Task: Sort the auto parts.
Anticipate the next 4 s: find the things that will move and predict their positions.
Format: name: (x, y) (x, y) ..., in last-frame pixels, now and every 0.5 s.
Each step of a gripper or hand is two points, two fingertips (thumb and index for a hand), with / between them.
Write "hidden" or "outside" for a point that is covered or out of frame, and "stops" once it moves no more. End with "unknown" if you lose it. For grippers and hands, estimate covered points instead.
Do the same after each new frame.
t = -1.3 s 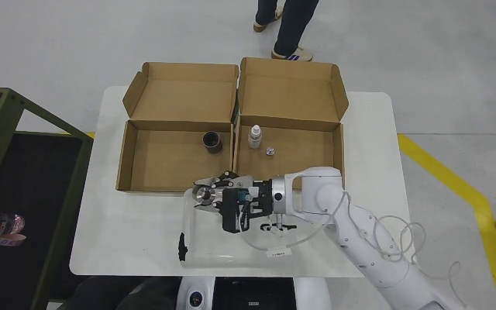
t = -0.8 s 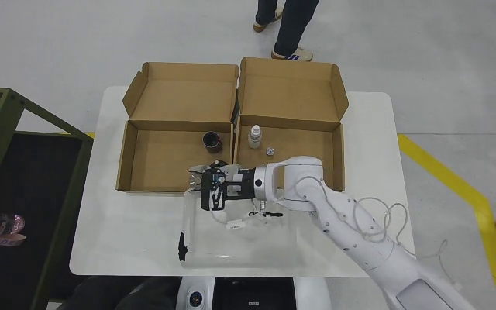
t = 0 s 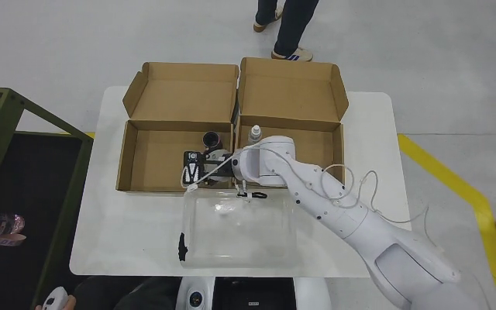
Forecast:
human hand: (71, 296)/(39, 306) (84, 290)/(55, 298) (87, 288)/(60, 296) (81, 292)/(52, 301) outside outside outside outside outside
robot's right gripper: (189, 174)/(190, 160) (196, 175)/(197, 161) (201, 174)/(201, 161) (199, 178)/(199, 157) (178, 177)/(179, 148) (206, 179)/(213, 141) (261, 169)/(282, 127) (299, 175)/(335, 136) (332, 178)/(382, 146)

